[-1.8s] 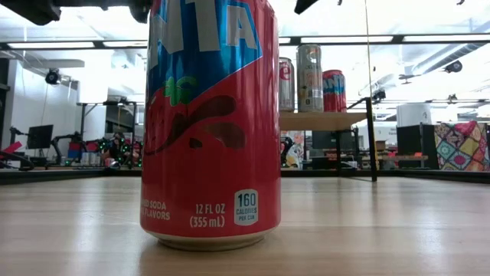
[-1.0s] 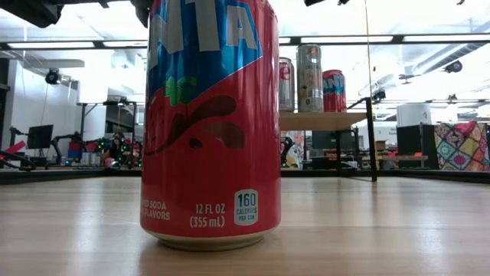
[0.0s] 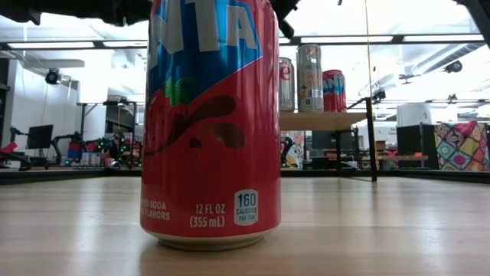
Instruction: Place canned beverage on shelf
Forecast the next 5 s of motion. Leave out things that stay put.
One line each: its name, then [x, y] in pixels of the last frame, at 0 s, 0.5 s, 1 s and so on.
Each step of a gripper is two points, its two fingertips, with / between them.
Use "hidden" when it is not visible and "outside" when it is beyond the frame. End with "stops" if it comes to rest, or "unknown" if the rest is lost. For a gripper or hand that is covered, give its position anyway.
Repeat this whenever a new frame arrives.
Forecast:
robot's left gripper: [177, 12]/[177, 13] [176, 30]/[175, 31] [176, 23]/[176, 24] stops
robot's right gripper: [249, 44]/[249, 44] [250, 56]/[250, 56] [253, 58]/[253, 58] [251, 58]/[251, 58] [252, 60]/[252, 60] [249, 47]/[249, 47] [247, 40]/[247, 40] [251, 45]/[251, 45] stops

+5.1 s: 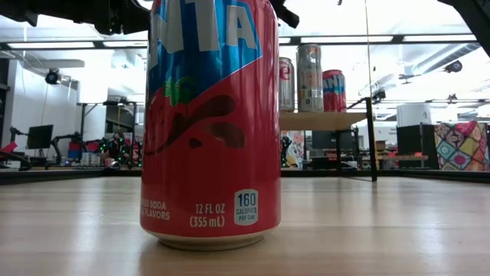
robot's right gripper: [253, 44]/[253, 44] [258, 49]/[258, 49] [258, 47]/[258, 47] [251, 39]/[251, 39] [241, 59]/[241, 59] [243, 60]/[243, 60] [243, 61]/[243, 61] [243, 60]/[243, 60] [242, 54]/[242, 54] [248, 22]/[248, 22] outside

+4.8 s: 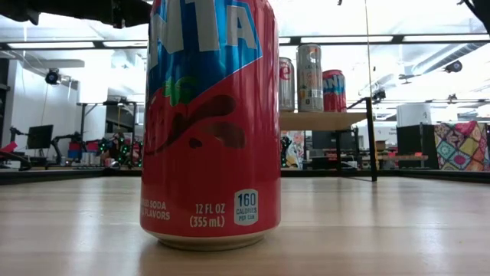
robot's left gripper: [177, 15]/[177, 16] outside outside outside outside stops

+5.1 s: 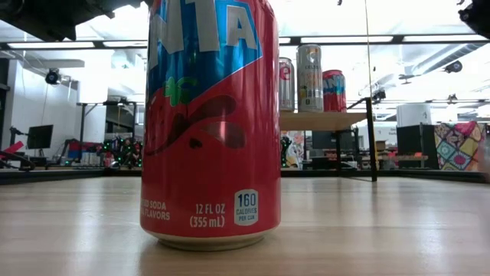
green Sprite can: [488, 156] [456, 162] [432, 166] [426, 166] [421, 166] [420, 165] [423, 163] [368, 131] [299, 92] [271, 77] [270, 78]
robot's left gripper: outside outside outside outside outside outside outside outside [215, 22]/outside [225, 26]/[222, 6] [224, 40]/[229, 29]
robot's right gripper: outside outside [469, 112]/[449, 111] [442, 150]/[420, 141] [435, 167]/[414, 155] [429, 177]/[406, 163] [426, 190]/[406, 177] [354, 106]/[348, 102] [262, 67]/[264, 59] [243, 75]/[245, 64] [241, 75]/[245, 67]

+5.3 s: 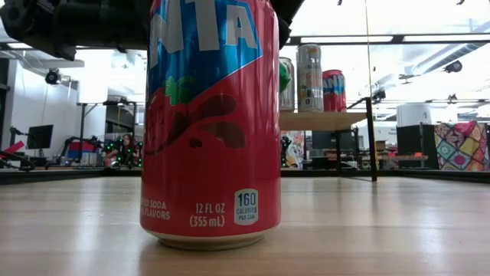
robot's left gripper: [225, 41]/[229, 25] [233, 41]/[239, 18] [242, 46]/[251, 30] [227, 37]/[233, 17] outside outside outside outside outside outside outside
robot's right gripper: [240, 76]/[245, 68] [240, 76]/[245, 68] [240, 77]/[245, 68] [243, 72]/[249, 62] outside outside outside outside outside outside outside

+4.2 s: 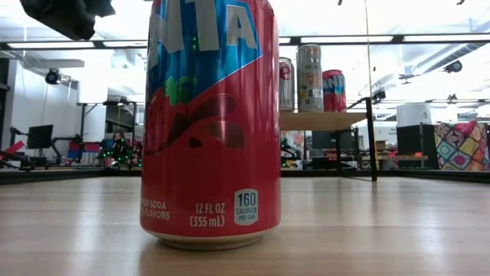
robot's left gripper: outside outside outside outside outside outside [232, 26]/[229, 2] [255, 19]/outside [254, 15]/outside [214, 30]/[216, 14] [215, 40]/[213, 24]
robot's right gripper: outside outside outside outside outside outside outside/[227, 1] outside outside outside outside

